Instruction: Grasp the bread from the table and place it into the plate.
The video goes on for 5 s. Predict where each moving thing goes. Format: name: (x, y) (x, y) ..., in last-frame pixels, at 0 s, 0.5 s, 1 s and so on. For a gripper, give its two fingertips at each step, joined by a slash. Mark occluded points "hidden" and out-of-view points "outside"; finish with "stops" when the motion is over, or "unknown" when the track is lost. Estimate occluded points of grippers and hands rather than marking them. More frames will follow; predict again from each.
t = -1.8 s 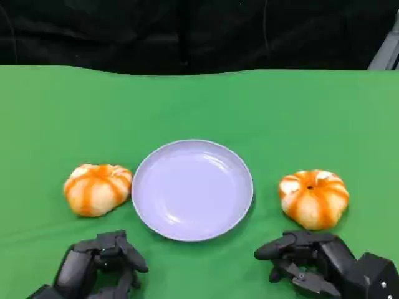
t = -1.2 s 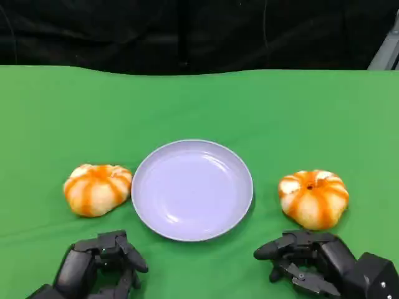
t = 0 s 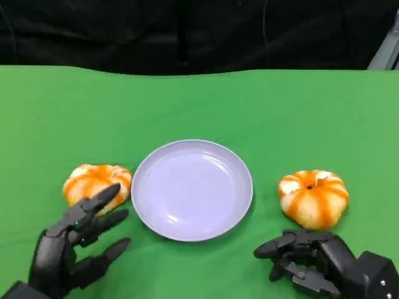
orange-striped bread bun: (98, 190) (98, 190) (98, 190) (98, 190) (98, 190) (98, 190) (98, 190) (99, 190) (99, 189) (96, 185) (90, 175)
left gripper: (130, 239)/(119, 185) (107, 223)/(94, 161) (108, 226)/(105, 172) (109, 224)/(112, 172) (108, 216)/(109, 159) (107, 217)/(109, 162) (105, 217)/(112, 168) (102, 216)/(114, 171) (99, 213)/(114, 174) (98, 208)/(108, 175) (97, 201)/(101, 167)

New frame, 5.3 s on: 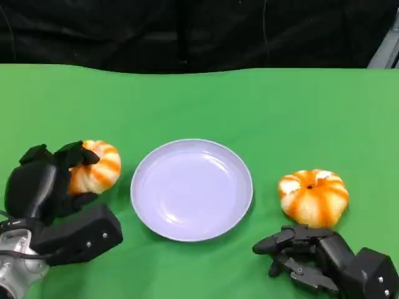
orange-striped bread bun: (89, 168) (119, 165) (148, 162) (179, 179) (188, 183) (188, 186) (187, 187) (189, 188) (192, 190) (196, 192) (196, 192)
left gripper: (98, 196)/(99, 159) (123, 194)/(129, 157) (149, 192)/(159, 154) (177, 208)/(190, 172) (184, 210)/(200, 176) (184, 213)/(201, 178) (183, 212)/(200, 179) (184, 214)/(201, 176) (189, 213)/(200, 165) (193, 207)/(197, 150) (185, 192)/(182, 130)

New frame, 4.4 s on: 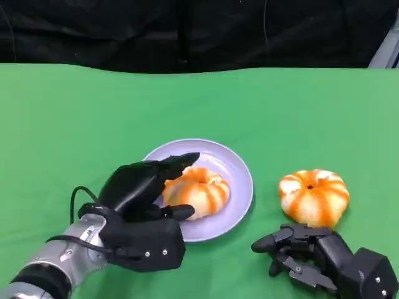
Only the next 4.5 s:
left gripper: (195, 211)/(199, 154) (186, 195)/(185, 134) (178, 179)/(170, 114) (143, 171)/(126, 105) (95, 163)/(70, 103) (89, 176)/(68, 122) (100, 201)/(85, 154) (109, 210)/(96, 166) (111, 220)/(108, 186) (104, 235)/(127, 232)

